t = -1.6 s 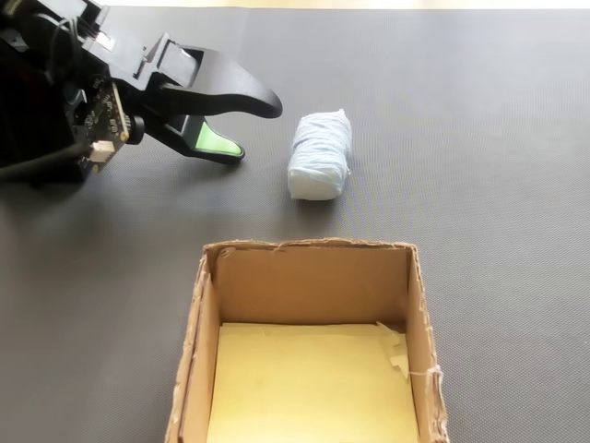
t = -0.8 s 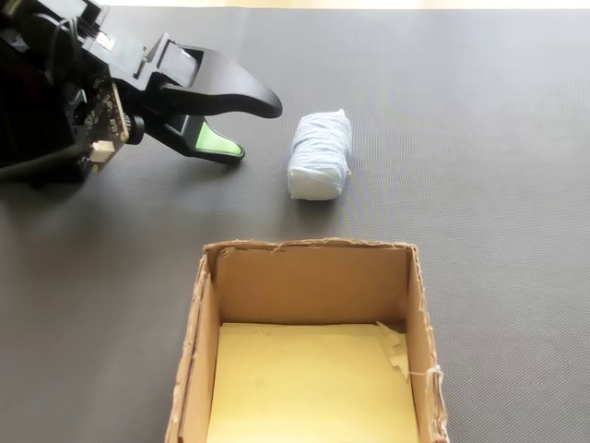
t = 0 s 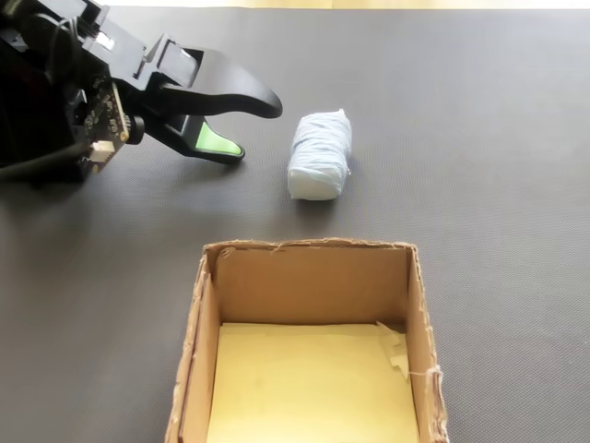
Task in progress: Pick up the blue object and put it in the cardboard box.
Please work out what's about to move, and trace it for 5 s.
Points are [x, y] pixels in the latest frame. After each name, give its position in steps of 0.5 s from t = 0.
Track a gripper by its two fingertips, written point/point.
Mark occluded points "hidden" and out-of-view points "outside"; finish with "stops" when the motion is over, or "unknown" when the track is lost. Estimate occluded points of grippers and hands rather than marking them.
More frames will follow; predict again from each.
black robot gripper: [278, 112]/[242, 156] [278, 112]/[242, 156] [278, 112]/[242, 156] [279, 112]/[242, 156] [280, 112]/[242, 156] [280, 113]/[242, 156] [287, 107]/[245, 148] [305, 97]/[255, 135] [328, 107]/[273, 140] [356, 134]/[296, 156] [360, 142]/[307, 159]

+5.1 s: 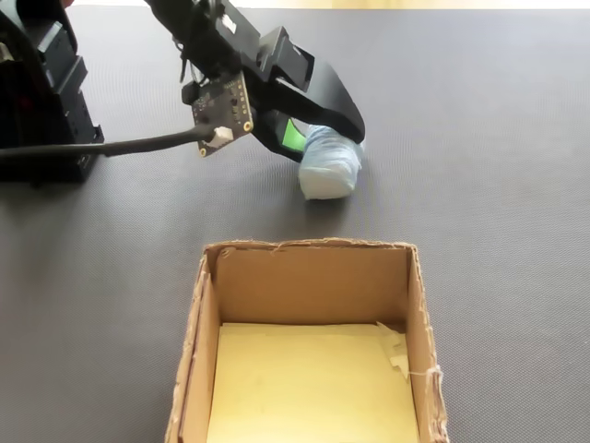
light blue yarn spool: [333, 154] [333, 139] [334, 125] [307, 210] [315, 366] [310, 398] [294, 380] [290, 376] stops
black robot gripper: [360, 138]/[310, 158] [361, 121]/[313, 145] [363, 103]/[315, 133] [343, 191]/[307, 219] [333, 218]/[309, 255] [339, 138]/[316, 190] [348, 31]/[323, 99] [319, 53]/[287, 115] [281, 112]/[241, 164] stops

